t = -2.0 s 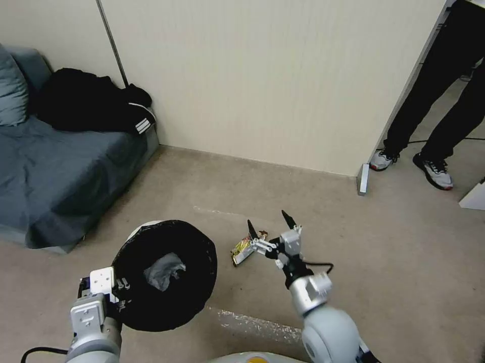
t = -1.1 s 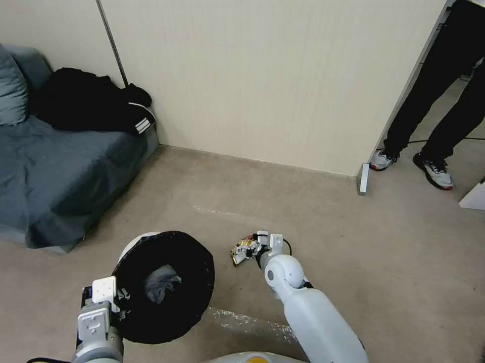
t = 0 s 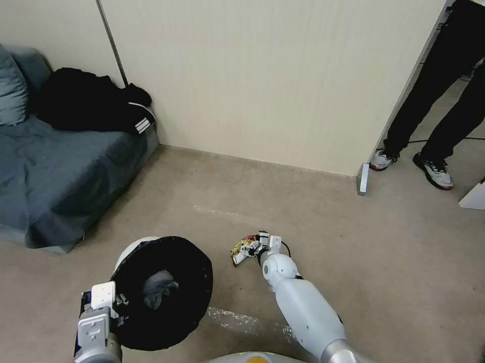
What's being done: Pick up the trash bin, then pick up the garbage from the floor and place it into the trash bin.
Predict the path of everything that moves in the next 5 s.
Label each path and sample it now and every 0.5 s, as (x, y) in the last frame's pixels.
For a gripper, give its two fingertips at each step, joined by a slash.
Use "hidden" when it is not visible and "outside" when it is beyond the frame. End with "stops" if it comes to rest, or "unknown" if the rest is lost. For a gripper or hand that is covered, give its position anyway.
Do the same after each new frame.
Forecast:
trash bin with black liner: (161, 293) (161, 294) (161, 295) (162, 293) (165, 291) (167, 290) (168, 287) stops
gold and red snack wrapper: (247, 248) (251, 247) (252, 247) (249, 242) (236, 210) (194, 211) (179, 262) (183, 268) (175, 271) (168, 274) (167, 277)
robot's left gripper: (112, 285)/(112, 285) (112, 286)/(112, 286) (112, 286)/(113, 286) (113, 285)/(113, 285) (117, 283)/(118, 283) (120, 281)/(120, 281) (122, 278)/(122, 278) stops
robot's right gripper: (265, 247)/(242, 244) (262, 242)/(249, 240) (257, 243)/(257, 243) (255, 241)/(255, 241) (242, 188)/(242, 188) (204, 197)/(204, 197) (184, 253)/(183, 253) (187, 262)/(183, 266) (196, 257)/(177, 279) (202, 251)/(172, 286) (254, 180)/(215, 204)

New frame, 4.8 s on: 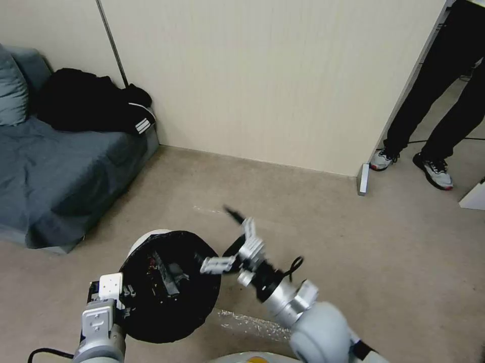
trash bin with black liner: (170, 286) (176, 289) (181, 293) (185, 294) (186, 293) (186, 291) stops
gold and red snack wrapper: (164, 275) (172, 279) (179, 283) (184, 284) (185, 282) (185, 280) (187, 281) (189, 282) stops
crumpled white wrapper: hidden hidden hidden hidden hidden (43, 227) (107, 194) (163, 176) (217, 163) (241, 161) (241, 161)
robot's left gripper: (122, 275)/(122, 275) (131, 277)/(131, 277) (140, 279)/(140, 279) (142, 279)/(142, 279) (142, 276)/(143, 276) stops
robot's right gripper: (223, 209)/(188, 240) (296, 168)/(253, 187) (308, 208)/(267, 221) (307, 220)/(268, 231) (308, 218)/(268, 230) (303, 219)/(263, 233) stops

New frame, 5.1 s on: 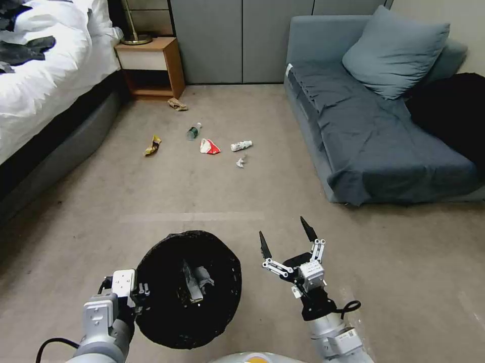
crumpled white wrapper: (241, 161) (241, 167) (240, 186) (239, 204) (238, 228) (237, 253) (238, 270) (240, 278) (248, 286) (273, 291) (293, 295)

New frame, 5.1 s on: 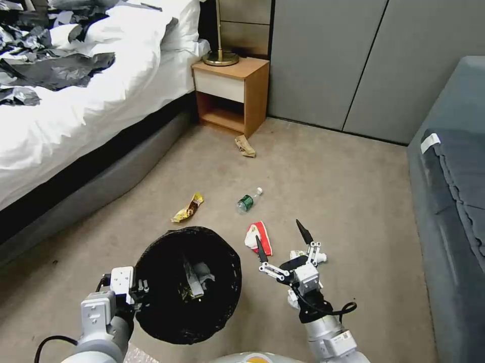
crumpled white wrapper: (296, 296) (296, 296) (296, 296) (296, 296) (296, 296) (296, 296) (296, 296) (297, 294) (299, 285) (302, 274) (306, 264)
robot's right gripper: (296, 222)/(257, 238) (306, 221)/(267, 234) (321, 236)/(284, 241) (319, 278)/(286, 281) (311, 295)/(281, 297) (314, 292)/(285, 291) (318, 297)/(291, 293) (320, 301)/(295, 297) (307, 295)/(296, 293) (300, 295)/(300, 295) (308, 284)/(308, 284)

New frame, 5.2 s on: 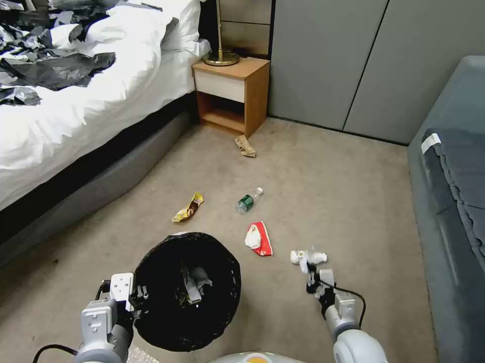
trash bin with black liner: (187, 292) (192, 293) (196, 293) (198, 293) (198, 293) (197, 293) stops
gold and red snack wrapper: (189, 286) (194, 286) (198, 287) (200, 287) (200, 287) (197, 286) stops
crumpled white wrapper: (307, 260) (261, 235) (222, 269) (218, 287) (218, 301) (210, 294) stops
robot's left gripper: (142, 275)/(142, 275) (146, 276)/(146, 276) (153, 277)/(153, 277) (153, 277)/(154, 276) (153, 276)/(153, 276) (152, 275)/(152, 275) stops
robot's right gripper: (307, 261)/(307, 261) (254, 226)/(254, 226) (218, 281)/(218, 281) (220, 282)/(214, 292) (232, 271)/(213, 304) (243, 235)/(213, 275) (307, 198)/(265, 217) (320, 220)/(280, 231) (325, 221)/(285, 230) stops

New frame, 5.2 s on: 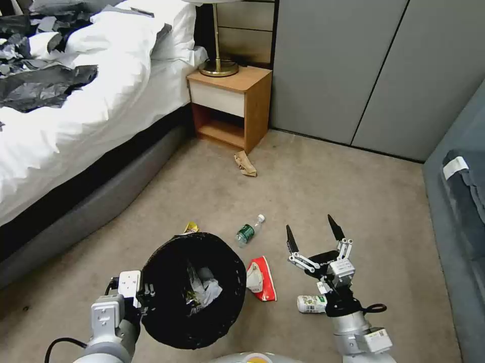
robot's right gripper: (328, 217)/(288, 228) (333, 210)/(294, 220) (338, 214)/(300, 221) (339, 233)/(305, 235) (341, 249)/(308, 249) (340, 263)/(310, 265) (346, 267)/(328, 293) (336, 276)/(327, 306) (329, 279)/(321, 310) (320, 282)/(312, 312) (308, 288)/(302, 311)

